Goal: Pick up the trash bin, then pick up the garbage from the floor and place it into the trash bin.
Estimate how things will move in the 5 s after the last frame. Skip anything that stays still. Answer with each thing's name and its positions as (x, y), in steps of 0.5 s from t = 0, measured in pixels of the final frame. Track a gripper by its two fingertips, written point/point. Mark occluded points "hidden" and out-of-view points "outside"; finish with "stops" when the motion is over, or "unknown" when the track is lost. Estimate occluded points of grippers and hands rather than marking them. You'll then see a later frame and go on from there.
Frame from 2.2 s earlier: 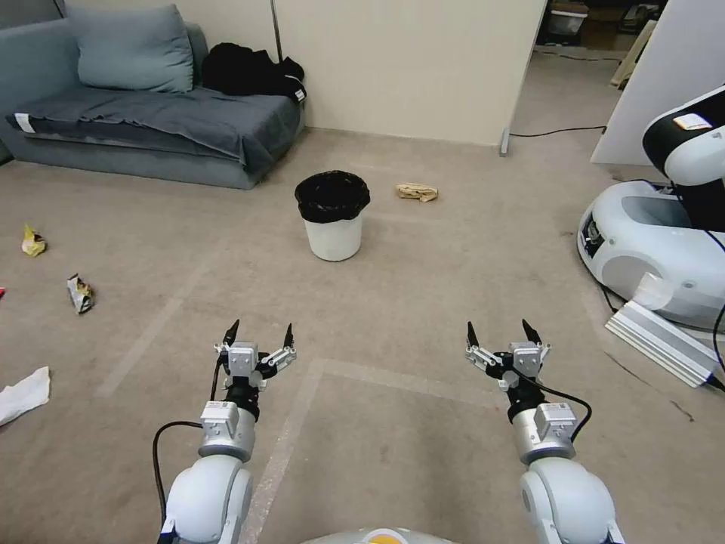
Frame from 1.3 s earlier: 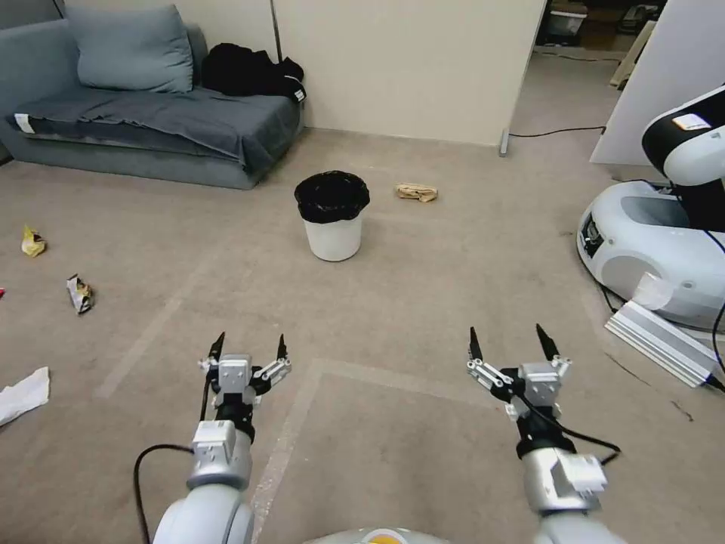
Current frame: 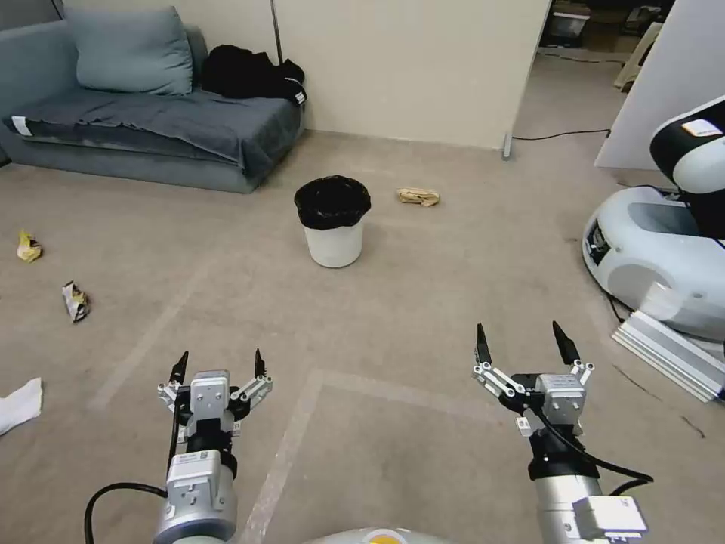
white trash bin with black liner: (333, 220) (331, 245) (328, 271) (324, 304) (319, 345) (314, 386) (312, 400) stops
crumpled brown paper bag: (418, 197) (424, 215) (428, 233) (433, 255) (437, 280) (442, 304) (443, 311) stops
long silver and yellow snack wrapper: (75, 301) (46, 338) (18, 376) (0, 414) hidden hidden hidden hidden hidden hidden hidden
robot's left gripper: (188, 355)/(258, 350) (191, 353)/(261, 350) (191, 353)/(261, 349) (190, 353)/(260, 349) (191, 353)/(261, 349) (194, 353)/(263, 350) (198, 355)/(267, 352) (206, 369)/(266, 363) (205, 390)/(259, 381) (242, 401)/(289, 394) (257, 401)/(283, 396)
robot's right gripper: (553, 326)/(480, 328) (551, 326)/(479, 328) (550, 326)/(477, 329) (548, 327)/(476, 330) (548, 327)/(476, 330) (546, 327)/(474, 330) (542, 325)/(470, 331) (534, 328)/(463, 334) (525, 329)/(456, 336) (515, 332)/(447, 340) (511, 333)/(444, 341)

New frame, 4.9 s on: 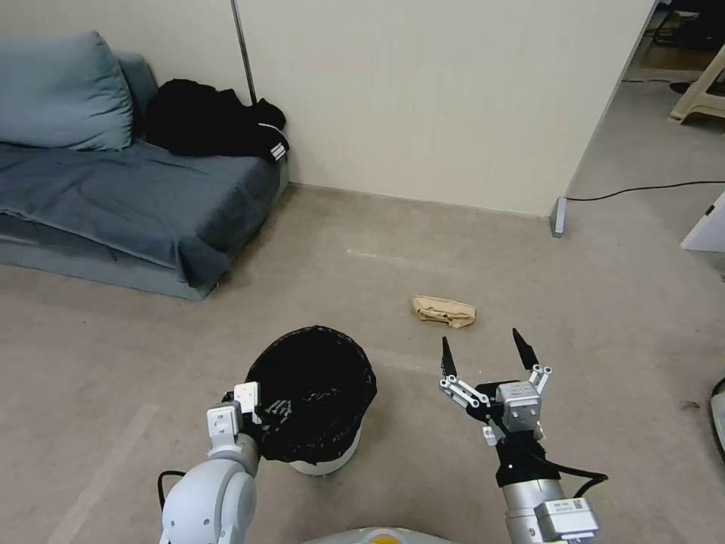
white trash bin with black liner: (313, 399) (324, 417) (325, 410) (304, 402) (310, 402) (315, 401) (316, 399) (317, 400) (314, 403) stops
crumpled brown paper bag: (443, 311) (443, 311) (443, 311) (443, 311) (443, 311) (447, 333) (451, 357) stops
robot's left gripper: (253, 401)/(286, 396) (268, 401)/(274, 400) (264, 393)/(264, 393) (235, 376)/(236, 376) (242, 378)/(242, 378) (247, 376)/(247, 376) (247, 374)/(247, 374) (248, 375)/(248, 375) (245, 377)/(246, 377) (242, 379)/(242, 379) (241, 381)/(241, 381)
robot's right gripper: (512, 333)/(445, 341) (516, 335)/(448, 340) (518, 333)/(448, 335) (515, 332)/(446, 336) (513, 334)/(444, 340) (513, 334)/(445, 340) (511, 333)/(443, 340) (521, 321)/(453, 330) (487, 340)/(445, 368) (475, 347)/(449, 380) (468, 341)/(446, 373)

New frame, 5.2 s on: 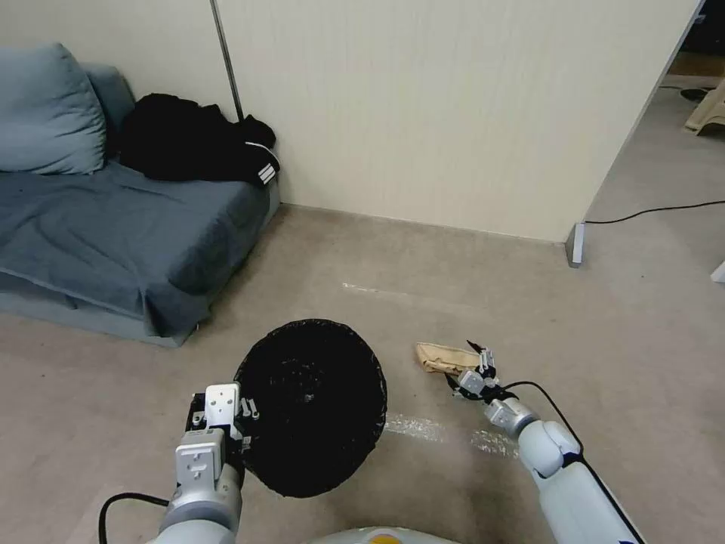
white trash bin with black liner: (310, 407) (312, 407) (310, 413) (310, 415) (314, 416) (319, 417) (322, 417) stops
crumpled brown paper bag: (452, 362) (452, 362) (456, 357) (459, 352) (453, 333) (423, 320) (373, 348) (323, 375) (315, 395) (303, 410) (300, 413)
robot's left gripper: (241, 380)/(242, 380) (243, 380)/(243, 380) (242, 385)/(242, 385) (239, 388)/(239, 388) (245, 384)/(245, 384) (252, 388)/(252, 388) (254, 388)/(254, 388) (258, 386)/(258, 386) (262, 384)/(262, 384) stops
robot's right gripper: (468, 342)/(446, 373) (463, 352)/(442, 383) (462, 359)/(451, 374) (457, 360)/(457, 360) (451, 345)/(451, 345) (423, 308)/(422, 308) (338, 395)/(337, 396) (326, 401)/(326, 401) (334, 386)/(318, 410) (335, 395)/(300, 455) (371, 345)/(323, 399)

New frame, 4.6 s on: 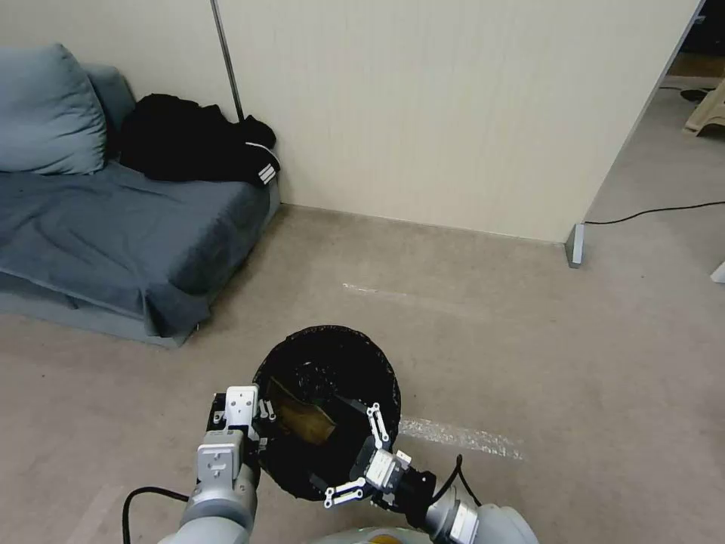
white trash bin with black liner: (325, 413) (324, 411) (317, 406) (317, 406) (318, 405) (318, 405) (318, 405) (316, 403) stops
long silver and yellow snack wrapper: hidden hidden hidden hidden hidden hidden (67, 394) (152, 356) (237, 318) (322, 280) (344, 281)
robot's left gripper: (260, 381)/(260, 381) (259, 380)/(259, 380) (250, 376)/(250, 376) stops
robot's right gripper: (335, 398)/(299, 462) (400, 322)/(347, 366) (471, 318)/(408, 338) (476, 326)/(415, 341) (475, 323)/(413, 338) (466, 323)/(405, 339) (457, 328)/(396, 346) (460, 326)/(400, 344) stops

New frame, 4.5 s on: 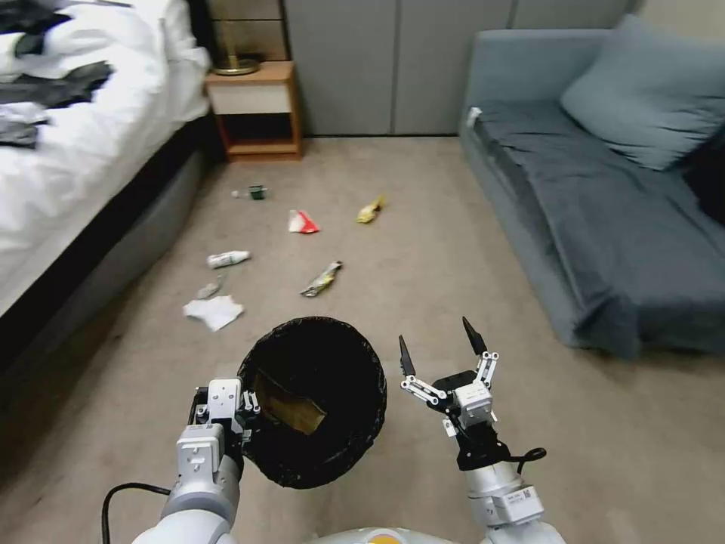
long silver and yellow snack wrapper: (322, 280) (344, 281) (366, 282) (384, 289) (386, 342) (388, 403) (390, 427) stops
robot's right gripper: (463, 321)/(402, 339) (462, 322)/(401, 340) (463, 321)/(401, 339) (463, 321)/(402, 339) (463, 321)/(401, 339) (459, 321)/(398, 340) (458, 324)/(397, 345) (459, 333)/(400, 349) (467, 400)/(418, 398) (444, 418)/(400, 418) (428, 421)/(387, 420)

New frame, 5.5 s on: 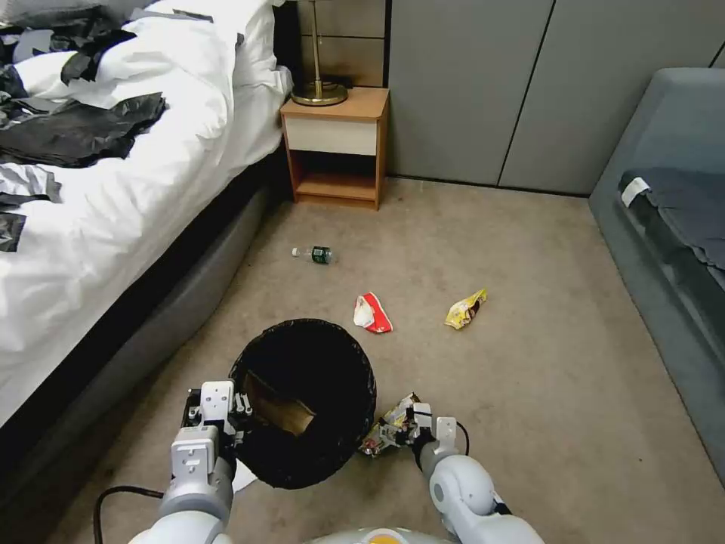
long silver and yellow snack wrapper: (390, 427) (387, 425) (392, 427) (406, 415) (406, 391) (378, 362) (350, 372) (326, 386) (313, 398) (304, 406) (298, 406)
robot's right gripper: (419, 421)/(381, 420) (403, 412)/(376, 413) (403, 411)/(396, 411) (407, 404)/(407, 404) (436, 360)/(436, 360) (398, 282)/(397, 282) (350, 348)/(350, 348) (329, 358)/(327, 359) (328, 360)/(301, 380) (353, 349)/(304, 392) (454, 304)/(392, 322)

